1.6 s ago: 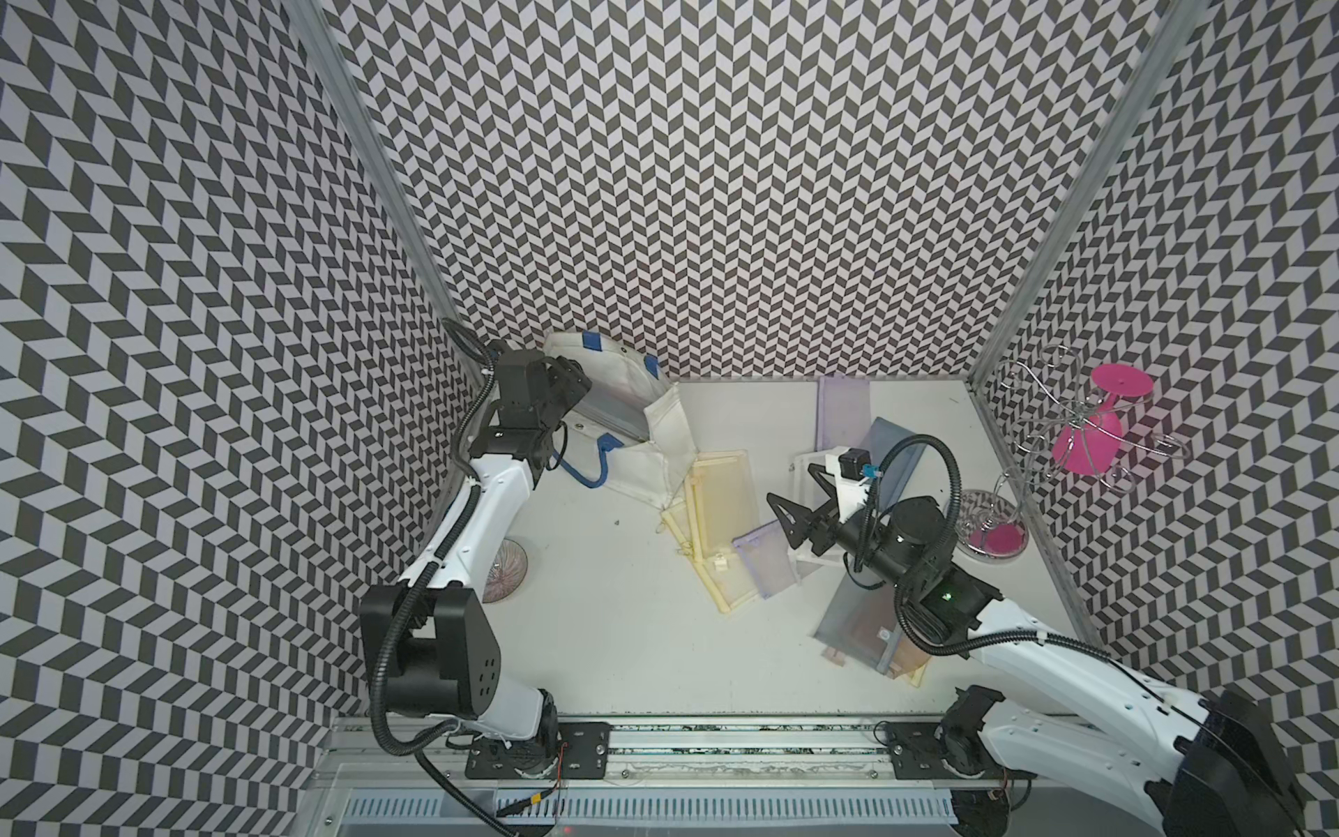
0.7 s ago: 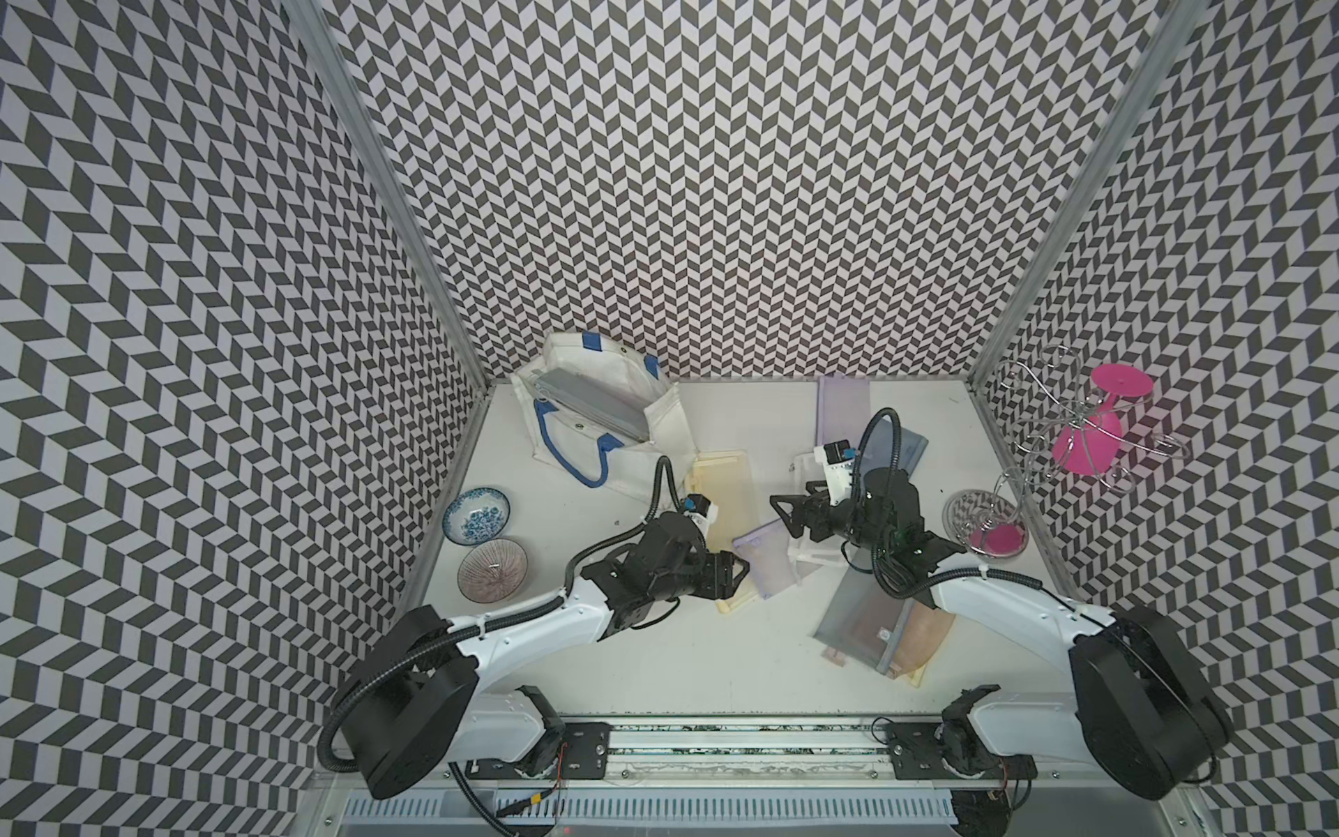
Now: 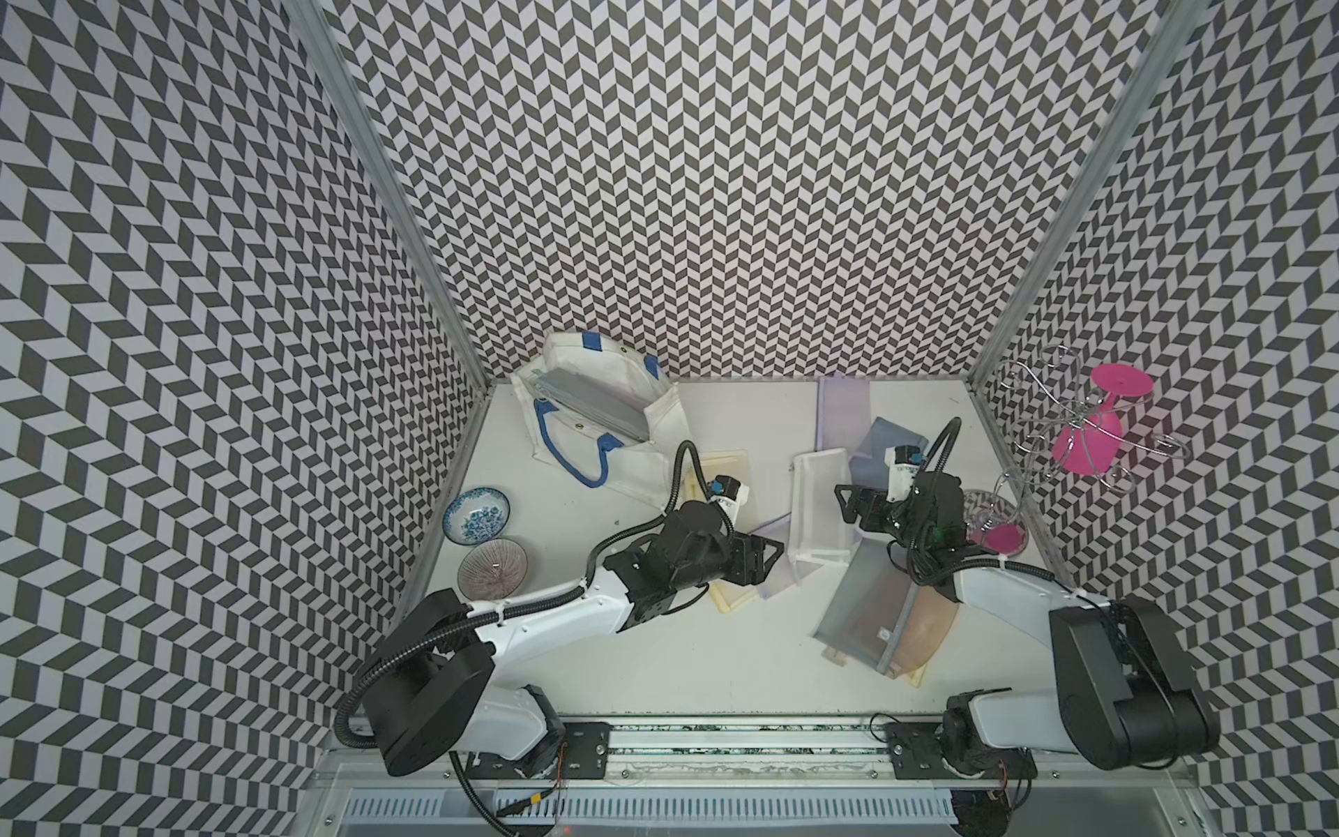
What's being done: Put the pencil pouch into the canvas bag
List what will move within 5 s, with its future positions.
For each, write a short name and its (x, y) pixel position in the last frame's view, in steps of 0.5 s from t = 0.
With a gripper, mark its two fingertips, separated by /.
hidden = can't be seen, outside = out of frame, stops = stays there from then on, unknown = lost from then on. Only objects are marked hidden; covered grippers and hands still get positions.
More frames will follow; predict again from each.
white mesh pouch: (822, 506) (817, 510) (812, 513) (778, 513) (755, 526) (702, 476) (567, 360) (578, 373) (590, 387) (596, 394) (600, 398)
left gripper: (785, 546)/(761, 580) (773, 539)/(751, 574) (761, 531)/(741, 569) (734, 515)/(715, 551) (740, 520)/(724, 548) (688, 483)/(678, 503) (561, 393)/(563, 406) (580, 391)/(580, 405) (599, 390)/(597, 404) (607, 364)/(605, 381) (610, 353)/(604, 372)
right gripper: (837, 488)/(847, 521) (832, 496)/(845, 527) (826, 504)/(843, 534) (791, 503)/(813, 525) (772, 508)/(774, 524) (785, 494)/(767, 518) (795, 483)/(776, 511) stops

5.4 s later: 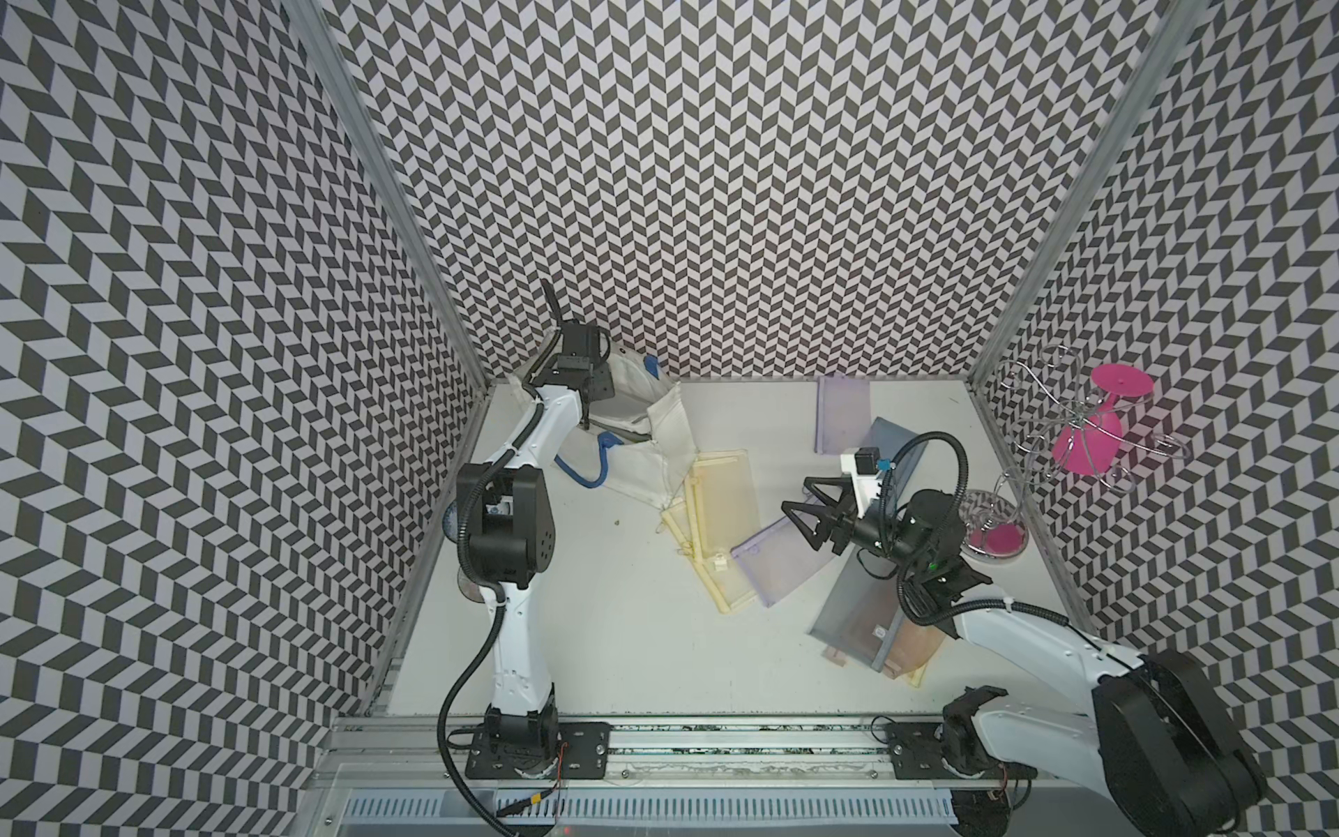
purple mesh pouch: (783, 559) (783, 559) (783, 559) (783, 559) (779, 546) (772, 513) (762, 483) (755, 467) (782, 489) (783, 516) (766, 542)
left gripper: (607, 387)/(590, 408) (616, 391)/(598, 412) (696, 484)/(685, 511) (745, 538)/(736, 562) (755, 543)/(747, 560) (738, 515)/(732, 525) (721, 488)/(717, 494) (713, 475)/(711, 481) (736, 496)/(732, 502) (732, 515)/(725, 527) (733, 493)/(705, 529)
right gripper: (803, 479)/(783, 506) (802, 480)/(783, 508) (781, 497)/(795, 531) (771, 506)/(798, 541) (779, 504)/(796, 535) (801, 494)/(794, 518) (816, 488)/(797, 506) (805, 502)/(809, 513) (793, 510)/(799, 522) (791, 511)/(795, 521) (780, 523)/(785, 531)

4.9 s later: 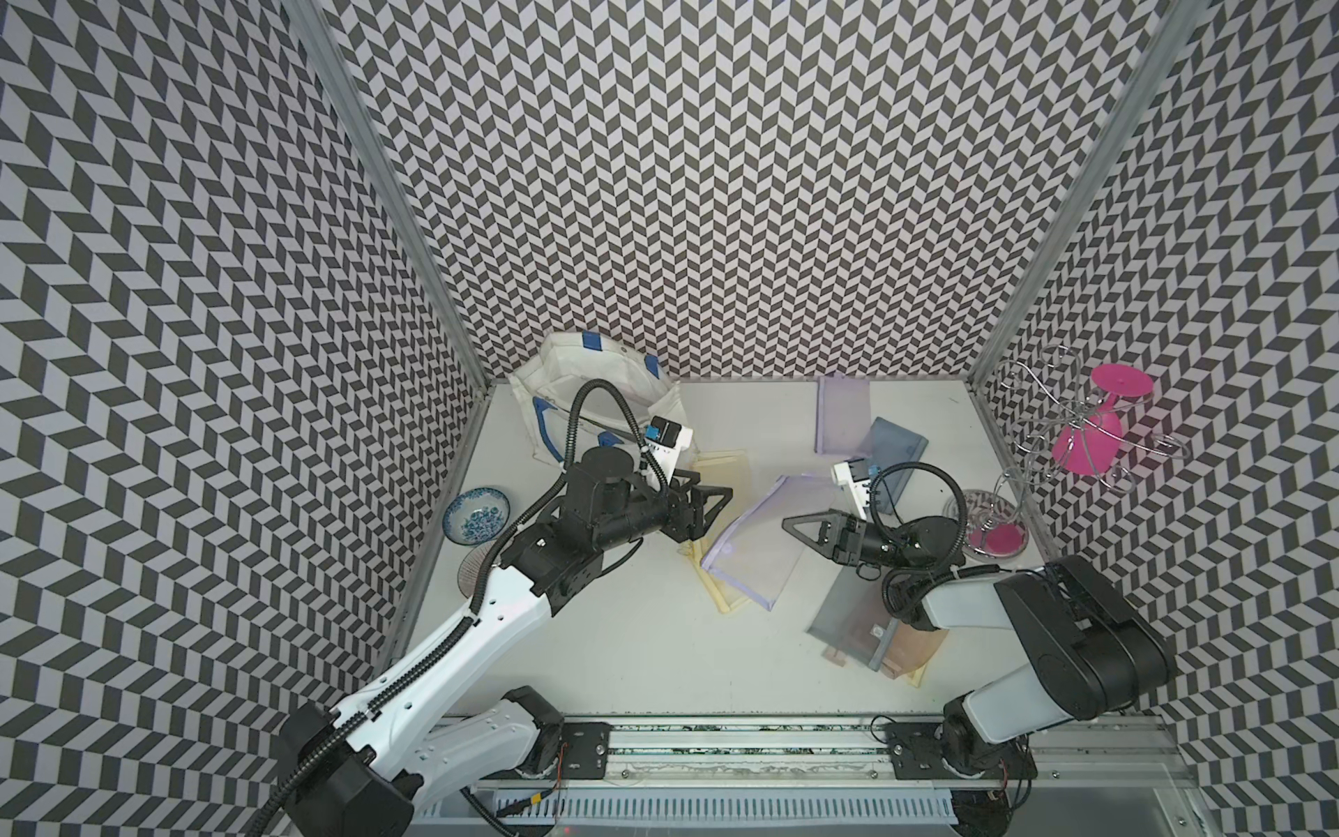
purple mesh pouch: (768, 540) (756, 546) (746, 544) (742, 553) (739, 557) (735, 557) (687, 484) (622, 414) (580, 387) (594, 396) (596, 404)
left gripper: (732, 490)/(705, 527) (731, 508)/(704, 539) (710, 515)/(696, 542) (713, 512)/(703, 525) (727, 524)/(722, 534) (729, 527)/(726, 535) (673, 460)/(670, 467) (608, 408)/(603, 417) (572, 397)/(568, 406) (596, 398)/(590, 411) (638, 407)/(633, 433)
right gripper: (783, 519)/(787, 527) (770, 534)/(775, 542) (758, 538)/(762, 544) (754, 546)/(757, 552) (751, 552)/(753, 559) (749, 551)/(751, 558) (759, 518)/(754, 544) (775, 493)/(762, 532) (785, 490)/(768, 527) stops

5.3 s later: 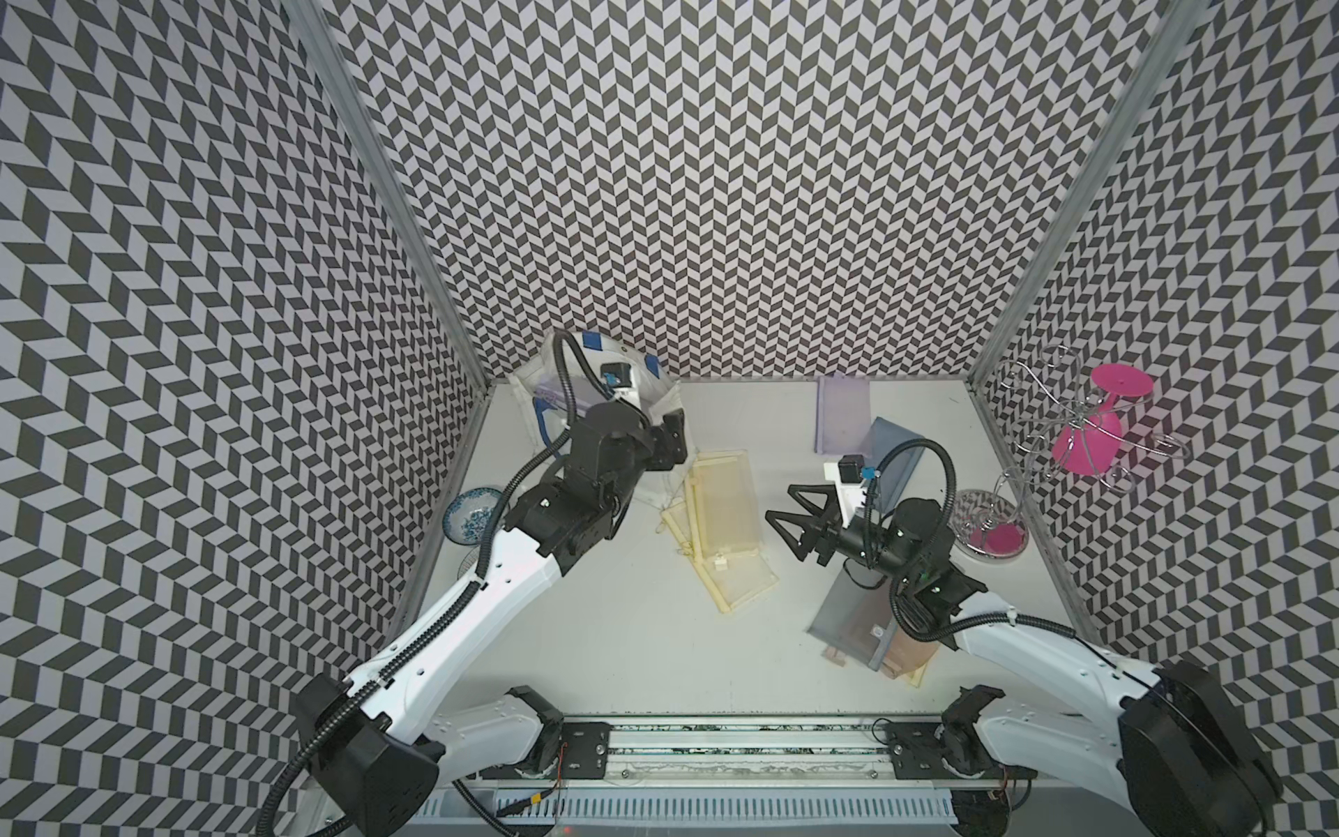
yellow mesh pouch: (724, 504) (724, 504) (729, 511) (743, 532) (750, 538) (751, 538) (750, 531) (750, 523) (745, 506) (714, 442) (636, 362)
yellow mesh pouch: (718, 504) (718, 504) (723, 510) (739, 530) (744, 536) stops
yellow mesh pouch: (722, 550) (722, 550) (729, 559) (745, 585) stops
left gripper: (682, 414)/(684, 456) (720, 486)/(718, 520) (754, 544)/(749, 575) (773, 576)/(764, 608) (734, 552)/(725, 578) (737, 544)/(727, 567) (737, 535)/(728, 554) (733, 524)/(726, 538) (726, 506)/(720, 516) (692, 449)/(687, 458) (621, 374)/(617, 386)
right gripper: (789, 488)/(766, 515) (799, 489)/(774, 507) (811, 488)/(785, 499) (815, 494)/(789, 501) (777, 518)/(793, 541) (761, 530)/(788, 554) (761, 524)/(789, 550) (764, 516)/(793, 544) (773, 506)/(800, 540) (802, 496)/(821, 540) (806, 494)/(826, 540)

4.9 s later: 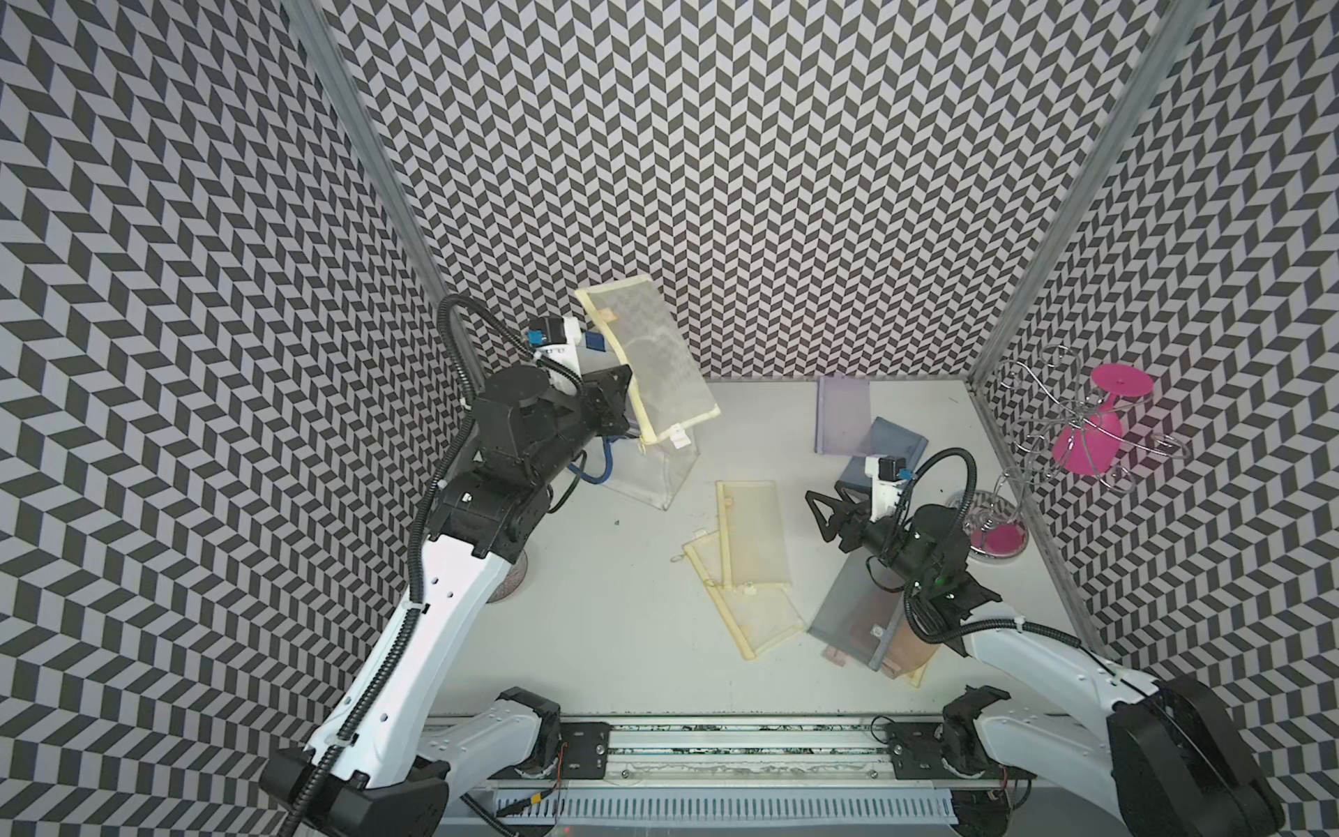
yellow mesh pouch: (649, 360) (588, 369) (595, 380) (600, 390) stops
yellow mesh pouch: (753, 534) (753, 534) (753, 534) (753, 534) (753, 534) (753, 534) (753, 534) (757, 534) (774, 534) (769, 511) (757, 483)
left gripper: (630, 370)/(626, 383) (588, 386)/(584, 397) (603, 394)/(597, 406) (617, 398)/(611, 416) (624, 383)/(631, 414) (690, 454)/(691, 490) (735, 523)/(727, 550) (747, 531)/(738, 552) (751, 535)/(746, 547) (746, 514)/(741, 524) (739, 488)/(734, 496)
right gripper: (806, 494)/(826, 540) (806, 494)/(826, 540) (807, 494)/(826, 540) (809, 492)/(828, 538) (810, 492)/(829, 538) (796, 498)/(817, 539) (777, 513)/(802, 546) (767, 524)/(794, 552) (764, 527)/(793, 552) (784, 511)/(810, 545) (810, 490)/(831, 536)

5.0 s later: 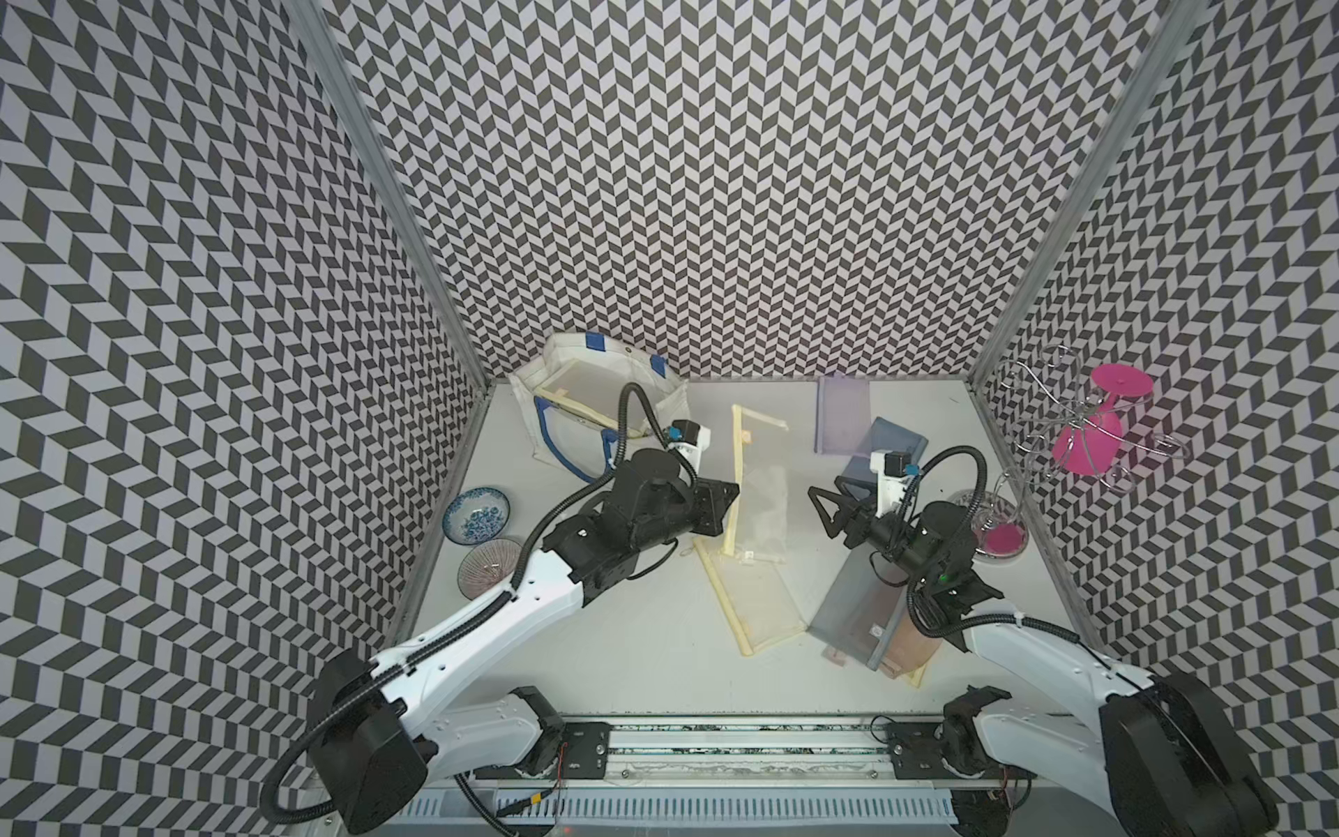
yellow mesh pouch: (757, 483) (605, 358) (580, 381) (596, 393) stops
yellow mesh pouch: (749, 588) (749, 588) (749, 588) (749, 588) (749, 588) (748, 588) (745, 590) (742, 591) (735, 589) (716, 532) (701, 454)
left gripper: (739, 488)/(734, 496) (590, 368)/(586, 379) (578, 387)/(571, 398) (615, 389)/(607, 404) (650, 416)/(645, 446) (682, 447)/(679, 488) (702, 497)/(696, 531) (722, 546)/(714, 575) (727, 574)/(718, 595) (704, 523)/(698, 536) (686, 450)/(680, 460)
right gripper: (810, 490)/(831, 536) (808, 494)/(829, 538) (808, 494)/(829, 538) (808, 492)/(829, 538) (801, 493)/(823, 537) (792, 500)/(815, 541) (774, 532)/(801, 566) (757, 565)/(787, 592) (747, 586)/(779, 610) (755, 548)/(787, 583) (768, 485)/(797, 536)

